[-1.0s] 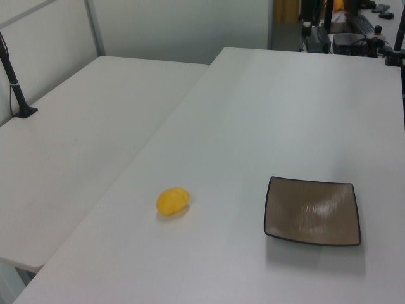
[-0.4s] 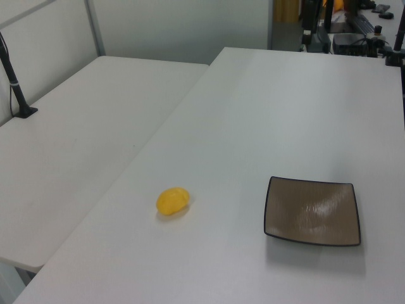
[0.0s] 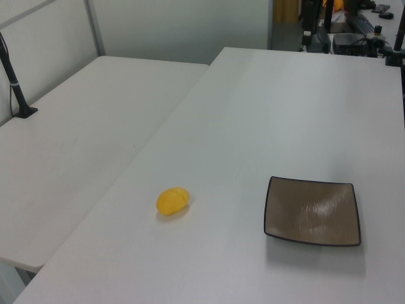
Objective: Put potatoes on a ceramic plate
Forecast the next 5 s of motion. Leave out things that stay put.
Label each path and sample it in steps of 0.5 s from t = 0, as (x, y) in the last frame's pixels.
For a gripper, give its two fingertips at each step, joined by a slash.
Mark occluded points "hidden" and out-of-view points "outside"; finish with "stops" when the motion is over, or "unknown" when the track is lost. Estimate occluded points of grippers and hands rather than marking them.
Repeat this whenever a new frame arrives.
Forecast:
yellow potato: (173, 201) (173, 201) (173, 201) (173, 201) (173, 201) (173, 201) (173, 201) (173, 201) (172, 201) (172, 200) (167, 173)
gripper: (313, 35)/(307, 45) (294, 44)/(290, 55) (252, 75)/(253, 89) (219, 101)/(223, 117) (190, 139)/(194, 157) (181, 168)/(186, 188) (176, 181)/(181, 203) (171, 188)/(176, 210) (171, 196)/(175, 213) (171, 197)/(174, 212) (166, 172)/(169, 187)

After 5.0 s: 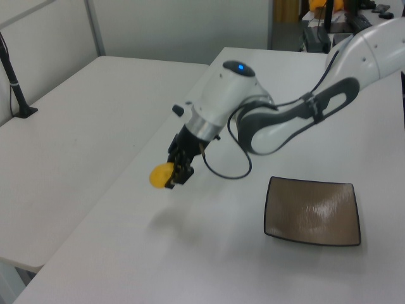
yellow potato: (166, 175) (203, 118) (282, 80) (324, 102) (330, 159) (318, 193) (315, 207) (313, 212) stops
gripper: (166, 174)/(169, 189) (200, 118)/(202, 132) (286, 77)/(288, 89) (326, 102)/(329, 113) (334, 154)/(334, 168) (321, 193)/(318, 208) (315, 203)/(312, 219) (314, 193)/(309, 218) (305, 123)/(291, 143) (307, 56)/(287, 67) (309, 42)/(297, 52)

